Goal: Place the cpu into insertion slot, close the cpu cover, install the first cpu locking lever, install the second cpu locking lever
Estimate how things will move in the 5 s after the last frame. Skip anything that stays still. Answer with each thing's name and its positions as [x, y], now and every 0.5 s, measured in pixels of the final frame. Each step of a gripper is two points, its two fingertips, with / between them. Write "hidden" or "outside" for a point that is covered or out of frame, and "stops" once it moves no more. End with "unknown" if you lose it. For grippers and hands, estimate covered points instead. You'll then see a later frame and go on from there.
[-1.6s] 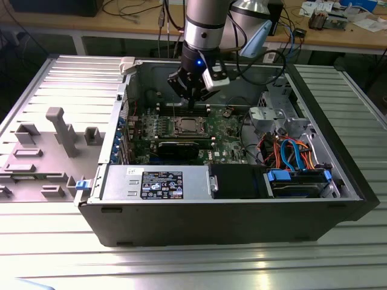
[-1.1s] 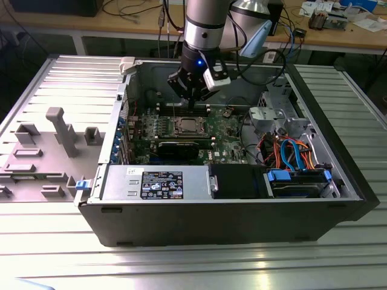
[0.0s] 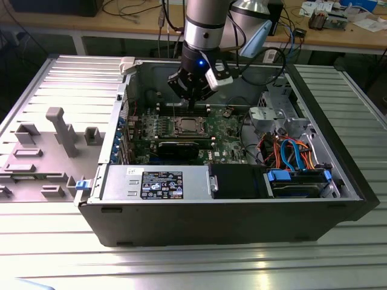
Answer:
gripper: [190, 111]/[190, 111] [190, 110]/[190, 110] [191, 110]/[190, 110] [196, 110]/[195, 110] [195, 110]/[195, 110] [193, 110]/[192, 110] [189, 110]/[188, 110] [184, 110]/[184, 110] [179, 110]/[179, 110] [172, 109]/[172, 109] [170, 108]/[170, 108]

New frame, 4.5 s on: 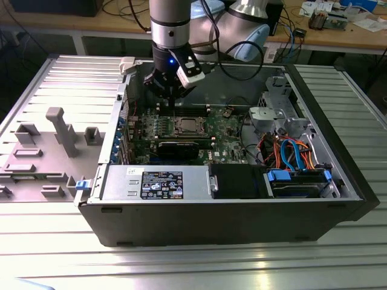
metal cpu locking lever: [174, 108] [174, 108] [174, 108] [174, 108] [174, 108] [175, 108] [179, 109] [182, 110] [185, 111] stops
gripper: [172, 109]/[172, 109] [170, 108]/[170, 108] [168, 106]/[167, 106] [167, 105]/[167, 105] [167, 101]/[167, 101] [169, 100]/[168, 100] [171, 100]/[171, 100] [173, 101]/[173, 101] [173, 102]/[173, 102] [173, 104]/[173, 104] [174, 105]/[174, 105]

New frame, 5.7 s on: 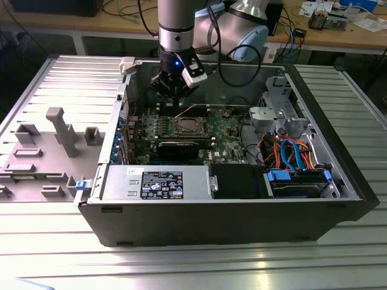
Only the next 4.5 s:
gripper: [176, 108]/[176, 108] [177, 110]/[176, 110] [177, 111]/[176, 111] [177, 113]/[176, 113] [177, 113]/[177, 113] [177, 114]/[177, 114] [179, 114]/[179, 114] [182, 114]/[181, 114] [184, 115]/[184, 115] [189, 115]/[189, 115]

